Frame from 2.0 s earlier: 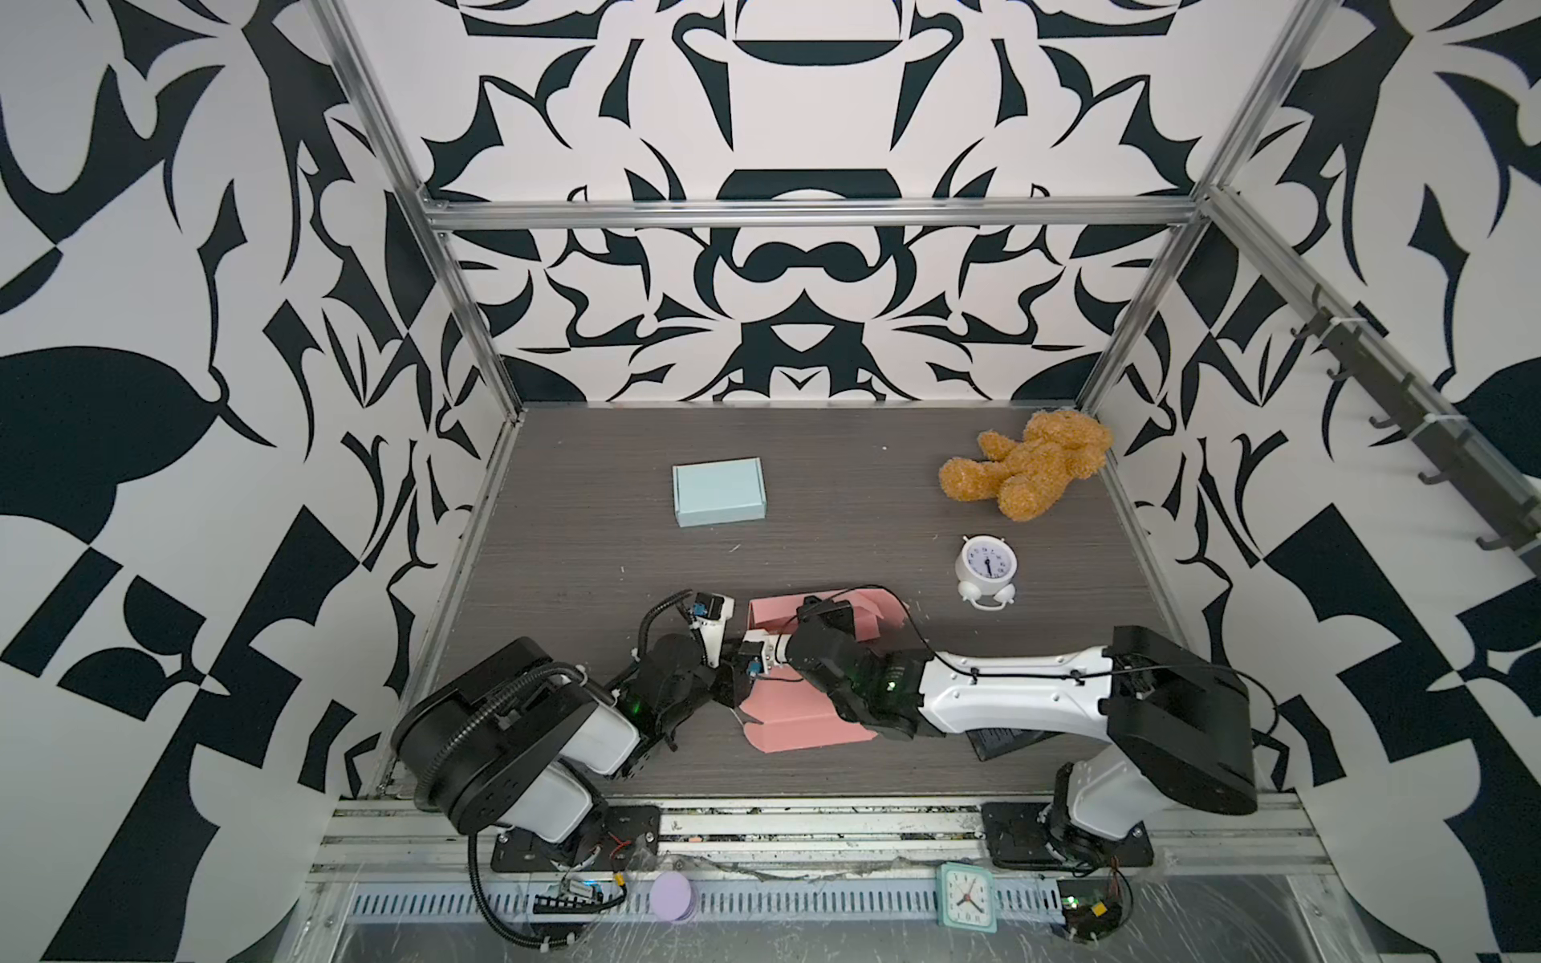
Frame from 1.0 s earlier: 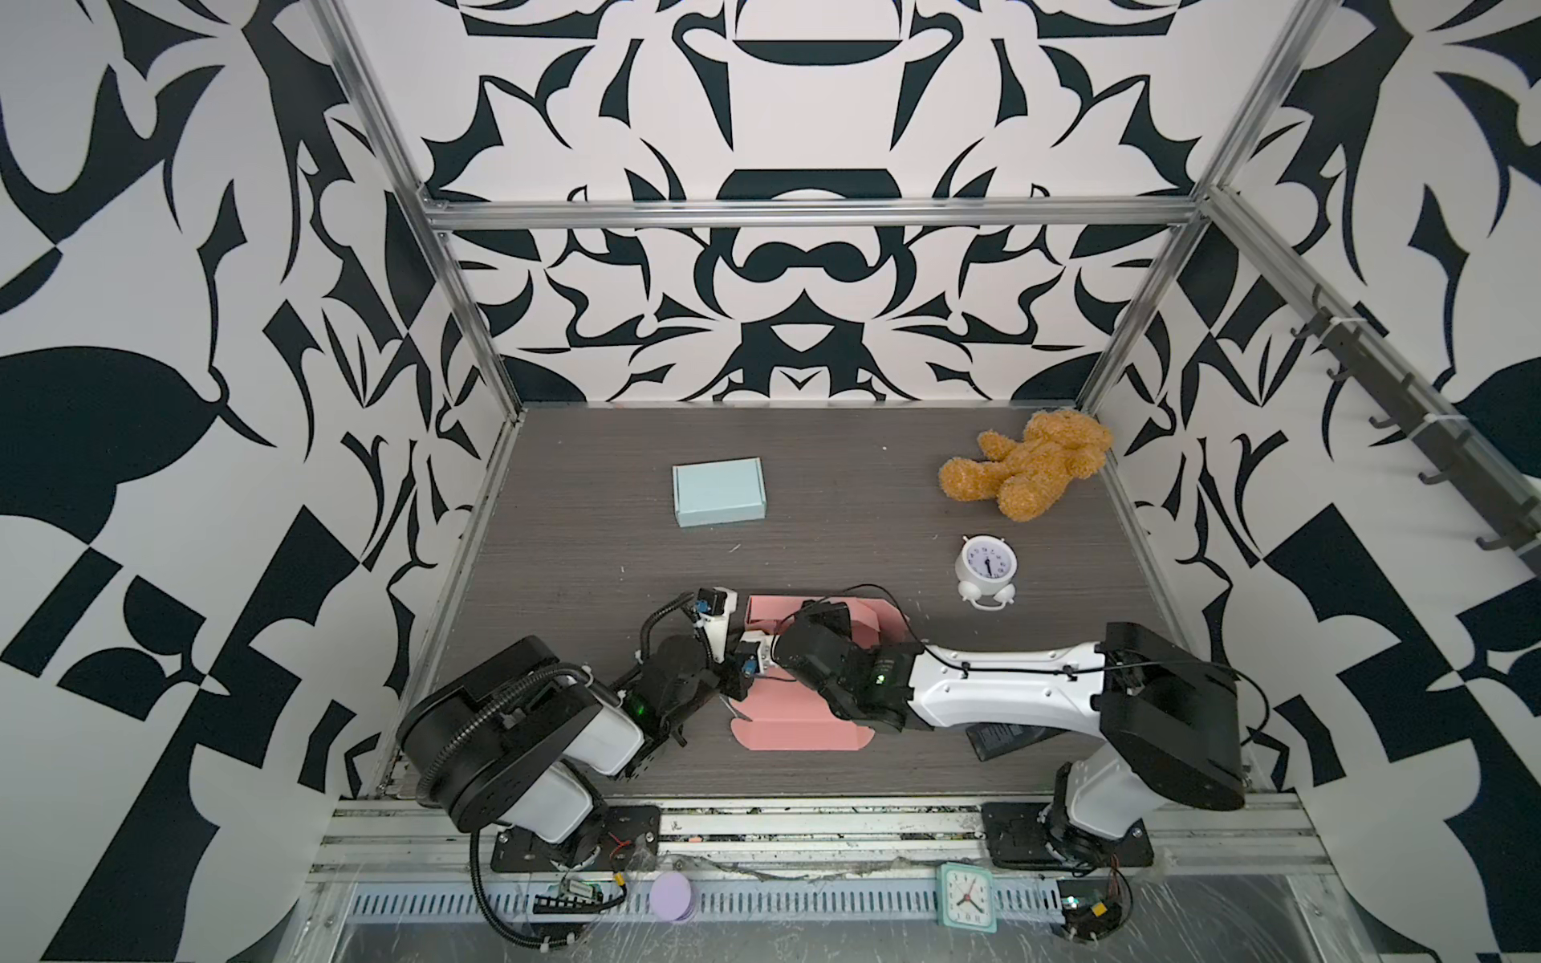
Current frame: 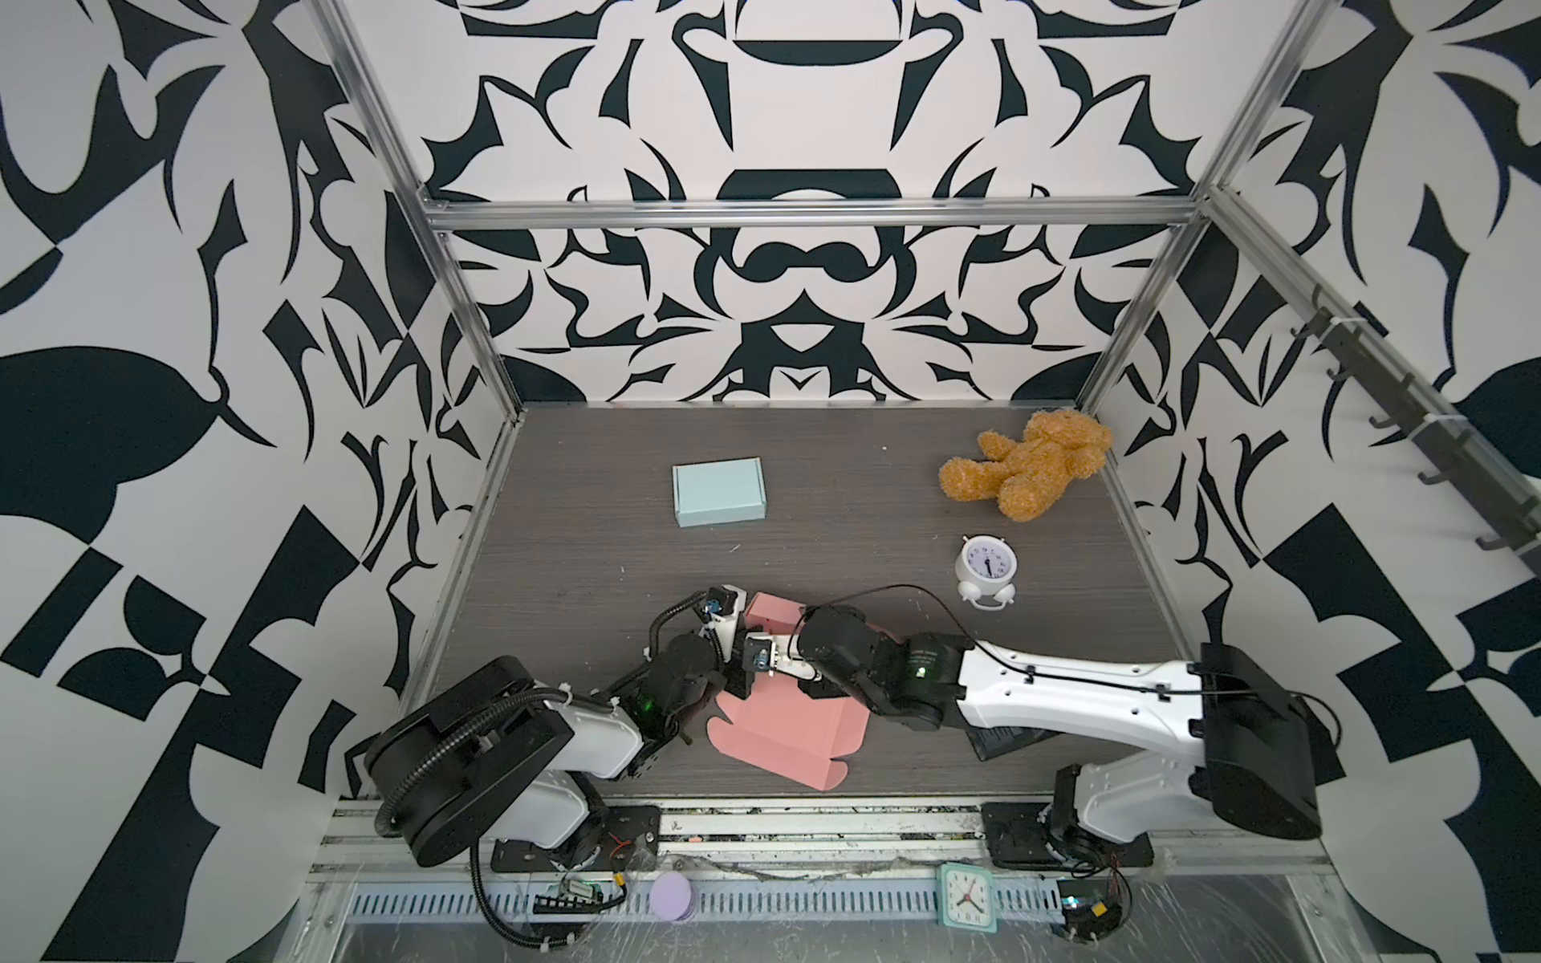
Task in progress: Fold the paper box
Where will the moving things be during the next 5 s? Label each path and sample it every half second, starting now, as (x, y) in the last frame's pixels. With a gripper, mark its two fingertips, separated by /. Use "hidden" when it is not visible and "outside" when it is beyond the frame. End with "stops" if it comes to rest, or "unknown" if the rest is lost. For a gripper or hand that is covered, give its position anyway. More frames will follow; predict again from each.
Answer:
pink paper box: (802, 689) (802, 698) (804, 703) stops
robot's right gripper: (800, 652)/(804, 610) (778, 638)/(805, 592) (789, 608)/(817, 597) (784, 626)/(803, 620) (781, 633)/(798, 633) (786, 638)/(802, 641) (788, 643)/(805, 645) (790, 644)/(808, 645) (793, 642)/(811, 643) (801, 636)/(822, 633) (828, 609)/(857, 595)

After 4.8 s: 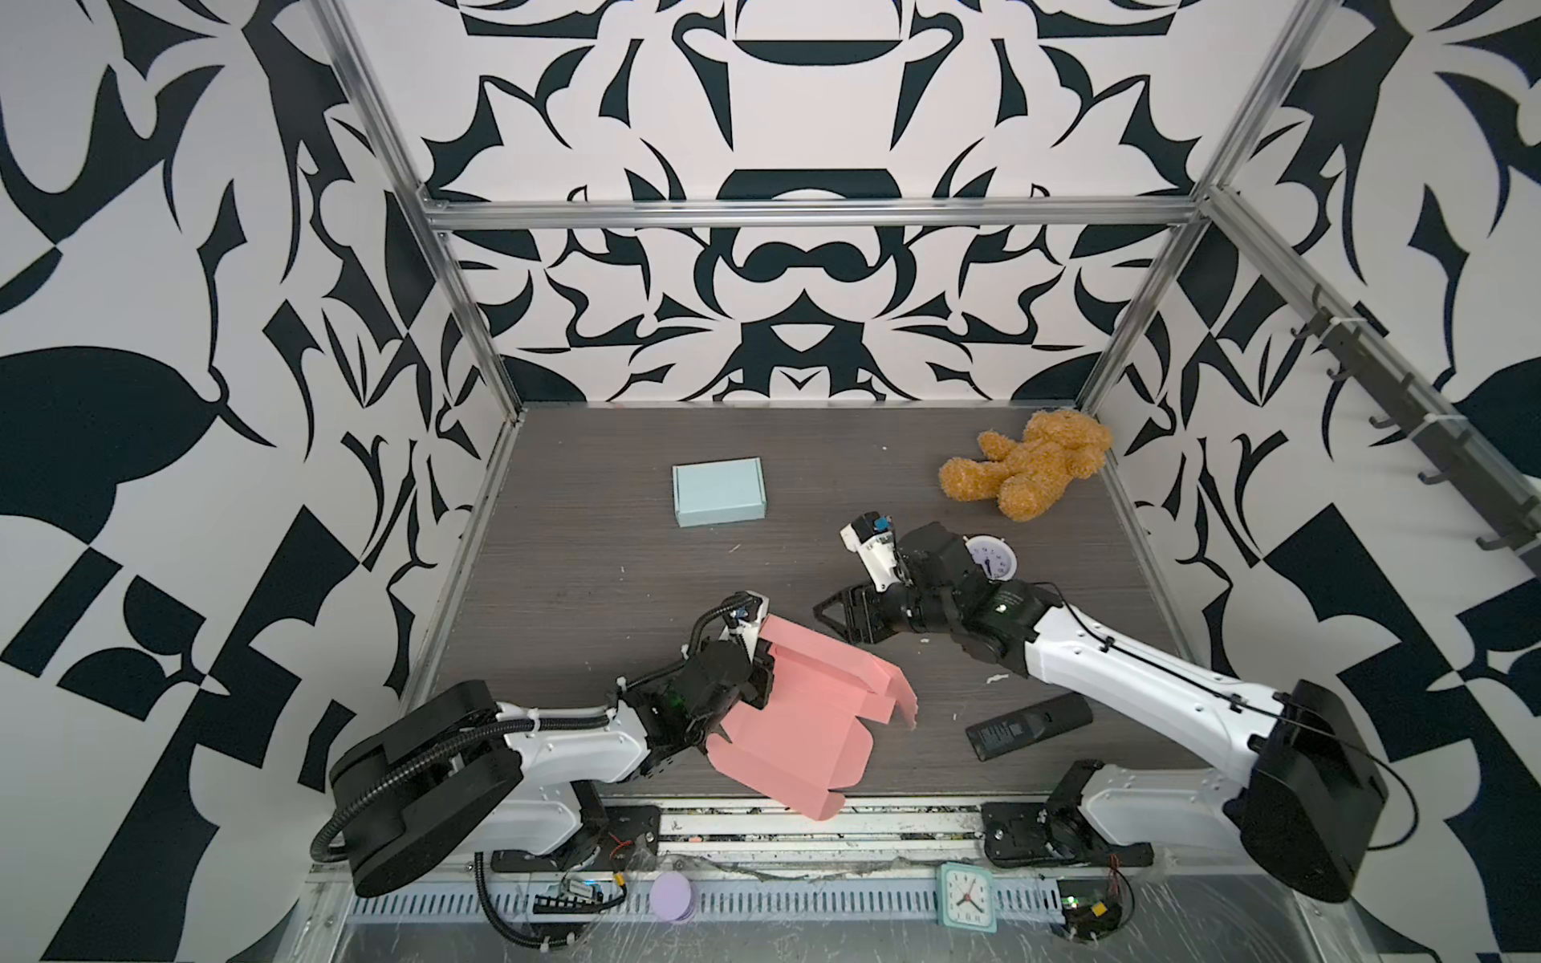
pink paper box: (807, 715) (809, 708) (802, 712) (795, 716) (790, 717) (793, 702) (796, 687) (794, 675) (792, 665) (791, 641) (795, 644)
robot's left gripper: (766, 636)/(770, 638) (758, 636)/(763, 637) (745, 644)/(750, 645) (736, 653)/(741, 653) (729, 659)/(734, 659) (733, 655)/(738, 655) (740, 629)/(745, 628) (726, 616)/(731, 616) (727, 613)/(731, 612) (715, 596)/(719, 595) (721, 600)/(725, 599)
robot's right gripper: (815, 612)/(844, 601) (843, 612)/(871, 598) (861, 606)/(869, 602) (882, 608)/(884, 607) (860, 647)/(861, 646) (846, 641)/(848, 640) (838, 630)/(839, 628) (851, 598)/(852, 597) (840, 592)/(841, 591) (868, 611)/(870, 610) (851, 601)/(853, 600)

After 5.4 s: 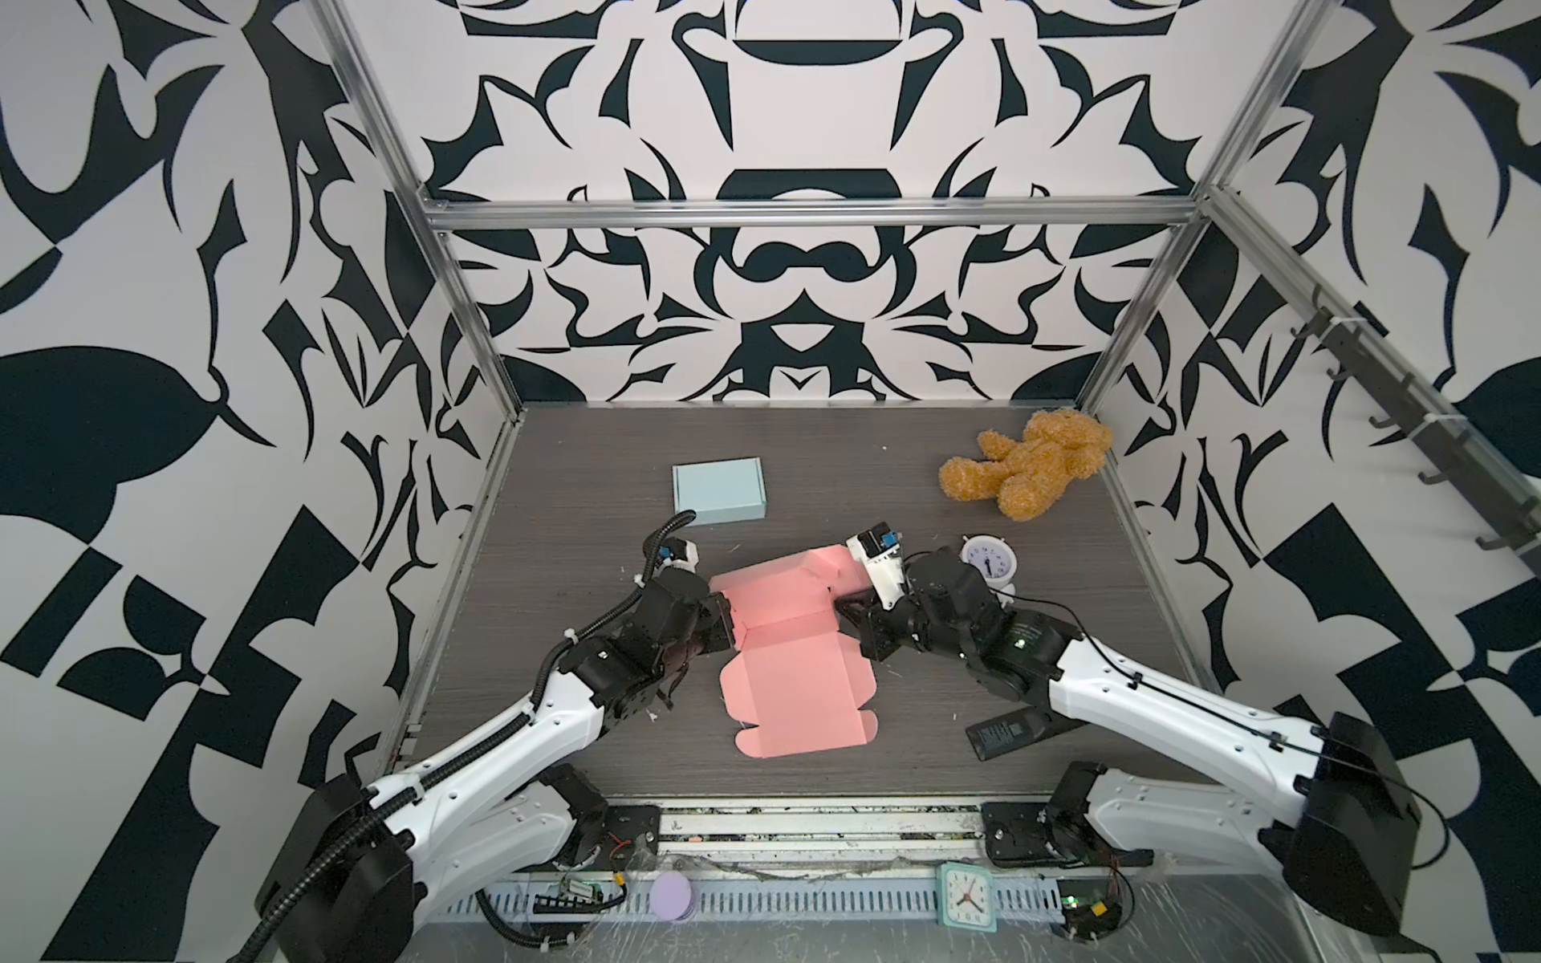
pink paper box: (795, 648) (782, 648) (770, 655) (774, 667) (775, 673) (772, 681) (770, 678) (769, 672) (774, 664) (790, 660) (804, 662)
robot's right gripper: (836, 604)/(838, 603) (844, 603)/(860, 590) (869, 560)/(893, 551) (842, 563)/(859, 554) (833, 577)/(841, 564) (837, 609)/(842, 592) (817, 628)/(822, 612) (801, 622)/(815, 604) (793, 608)/(807, 594) (806, 596)/(822, 582) (817, 587)/(831, 574)

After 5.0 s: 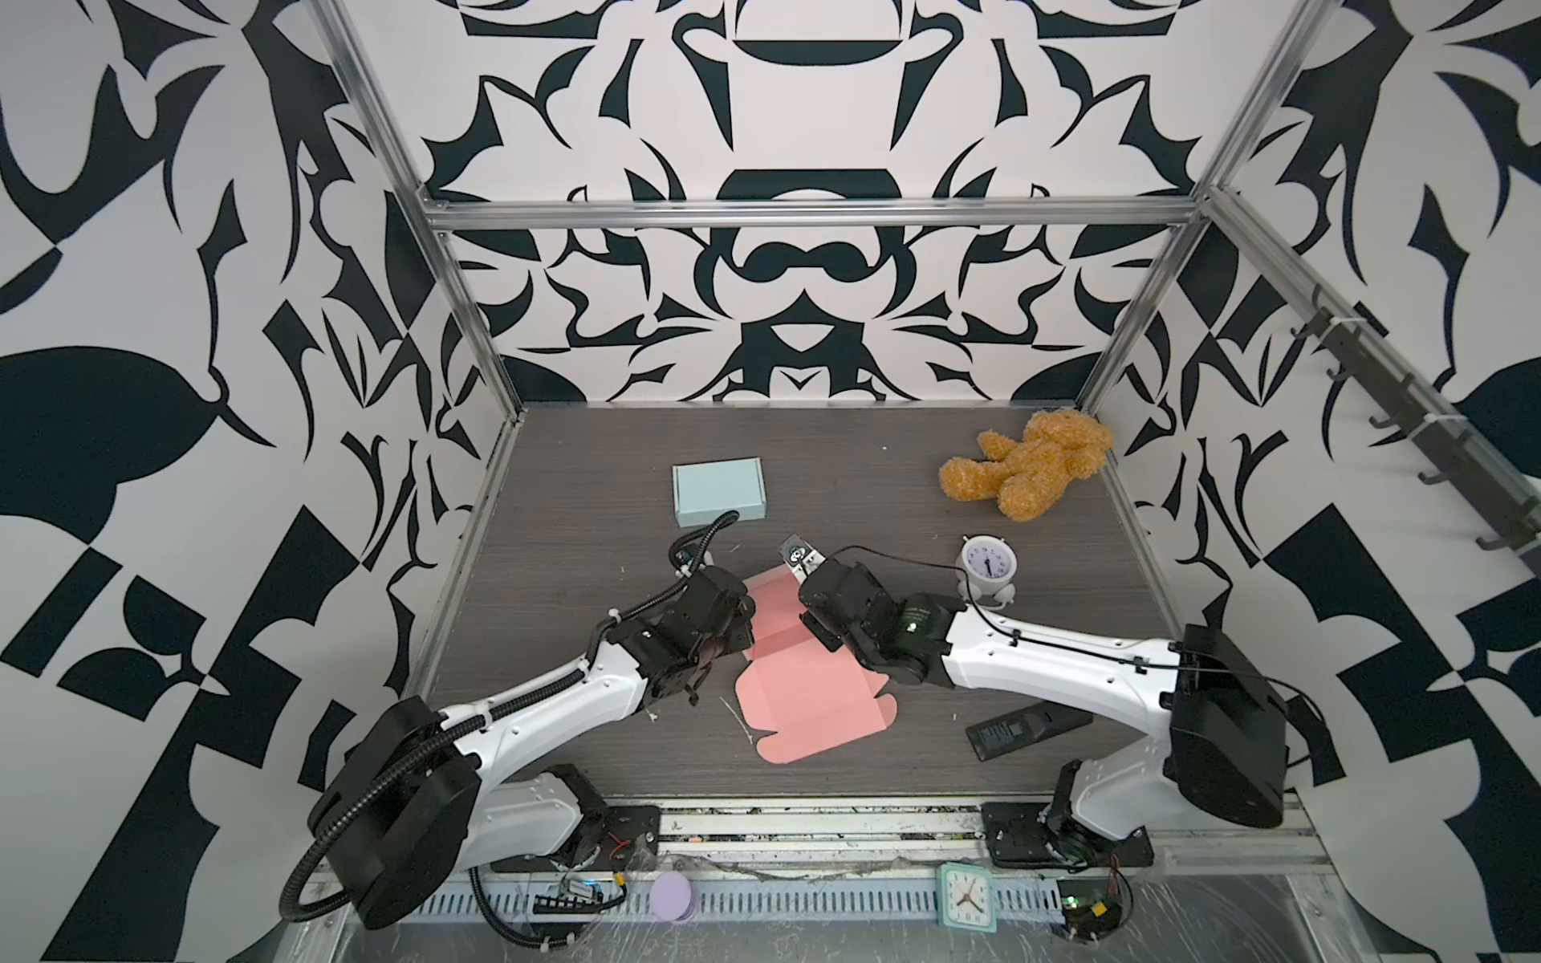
robot's left gripper: (733, 617)/(738, 616) (741, 617)/(746, 615) (743, 617)/(747, 615) (743, 617)/(748, 615) (747, 610)/(752, 608) (749, 608)/(754, 607) (749, 610)/(753, 608) (751, 607)/(755, 605) (747, 603)/(751, 602) (779, 592)/(783, 593) (793, 591)/(796, 593)
robot's right gripper: (817, 587)/(831, 574) (821, 581)/(837, 567) (826, 578)/(840, 566) (831, 564)/(833, 562) (833, 558)/(836, 556) (834, 556)/(837, 554) (831, 557)/(834, 555) (823, 558)/(838, 548) (831, 569)/(869, 545) (845, 567)/(885, 546) (822, 603)/(859, 580)

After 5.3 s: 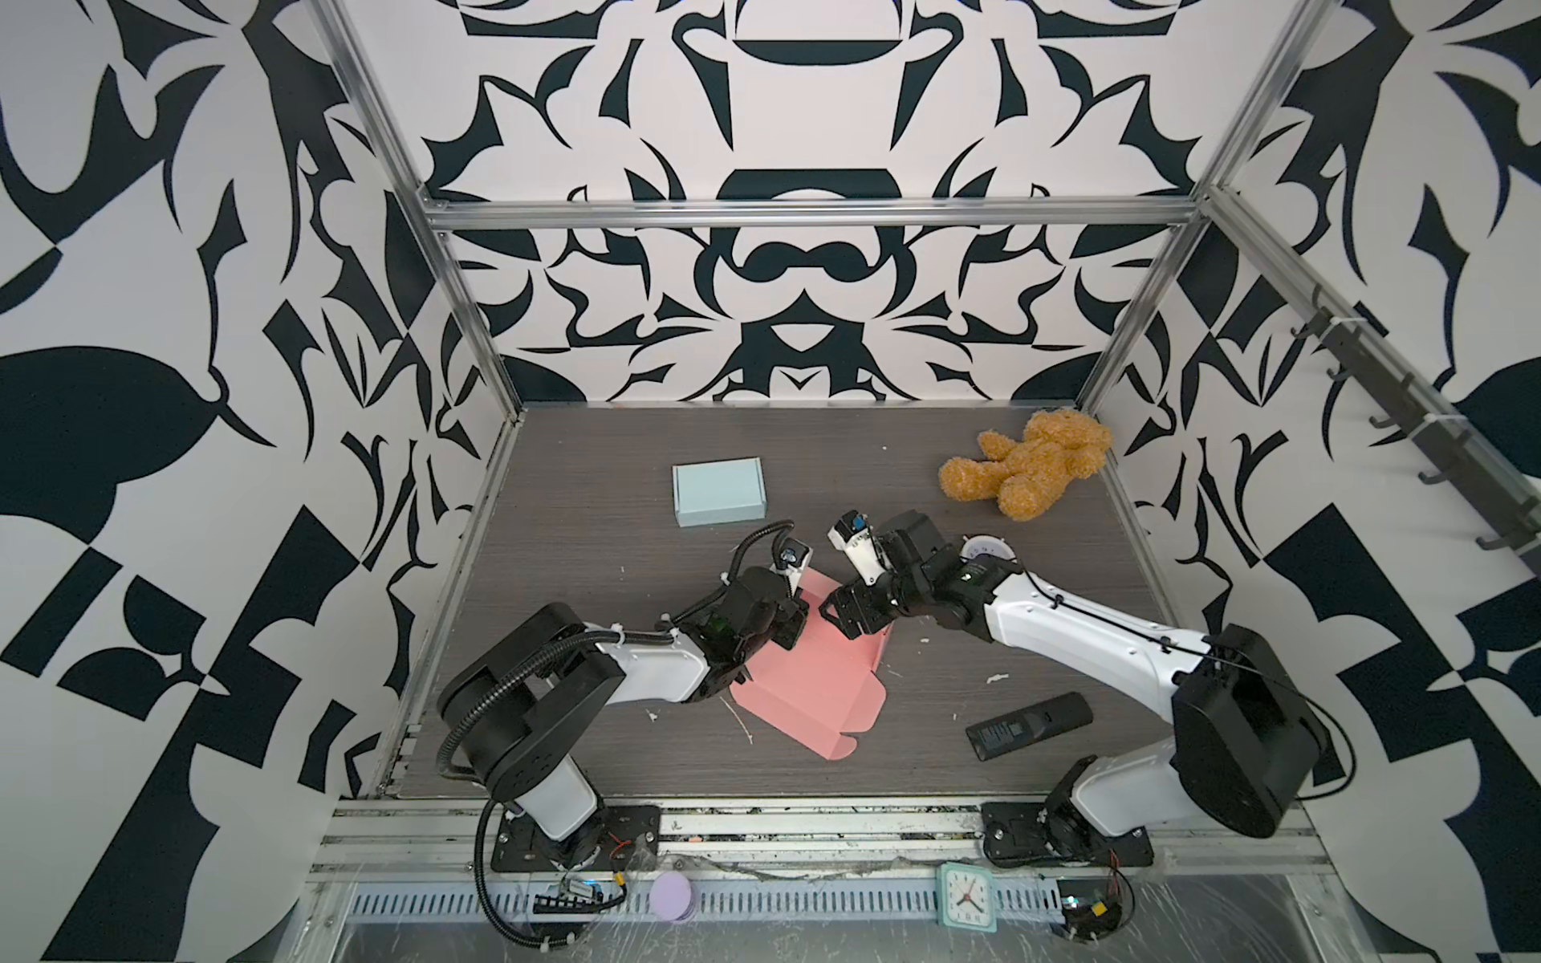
pink paper box: (819, 662) (819, 662) (817, 664) (817, 662) (818, 658) (818, 654) (817, 648) (815, 641) (814, 637) (805, 630) (797, 624)
robot's left gripper: (796, 587)/(801, 589) (795, 586)/(799, 589) (783, 606)/(790, 610) (780, 607)/(793, 615) (776, 618)/(796, 629) (774, 646)/(802, 661) (754, 649)/(790, 658) (722, 673)/(766, 670) (717, 688)/(757, 676) (726, 694)/(763, 676) (732, 683)/(773, 657)

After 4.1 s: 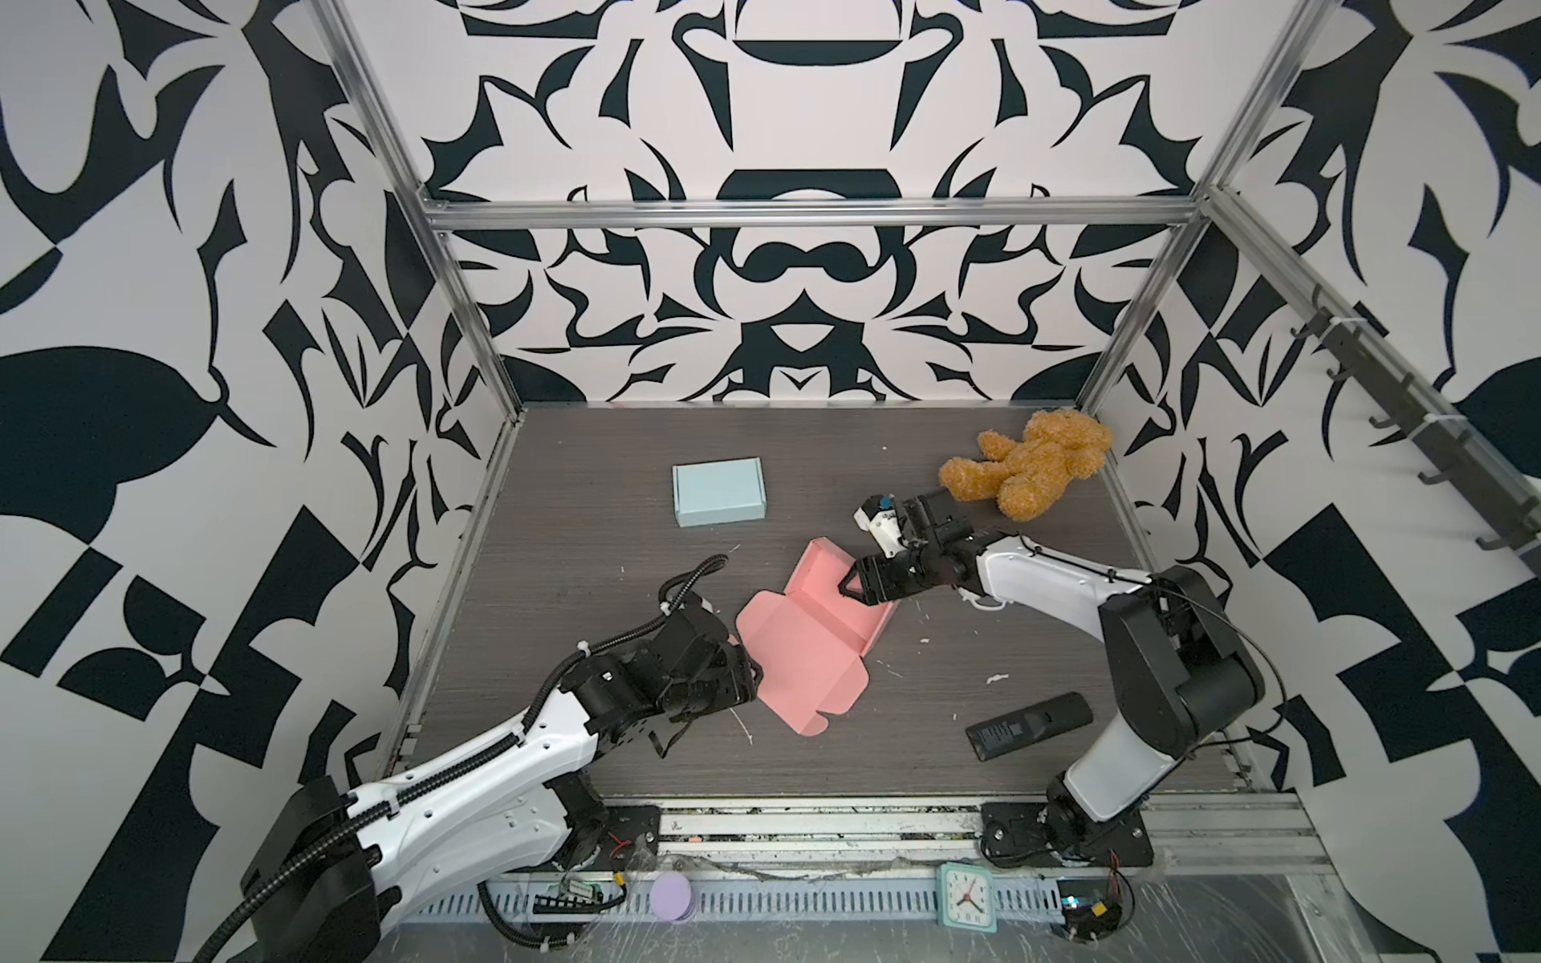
robot's left gripper: (720, 686)/(759, 672) (726, 694)/(767, 672) (731, 686)/(769, 659) (749, 675)/(771, 654) (753, 669)/(762, 660) (751, 661)/(756, 656) (747, 637)/(750, 635) (753, 612)/(757, 612) (751, 607)/(756, 608) stops
robot's right gripper: (840, 590)/(868, 583) (842, 603)/(871, 597) (843, 602)/(872, 597) (843, 602)/(872, 597) (840, 602)/(877, 595) (849, 601)/(893, 591) (882, 576)/(934, 561) (830, 562)/(864, 542) (809, 558)/(828, 520) (797, 571)/(805, 536) (796, 577)/(802, 548)

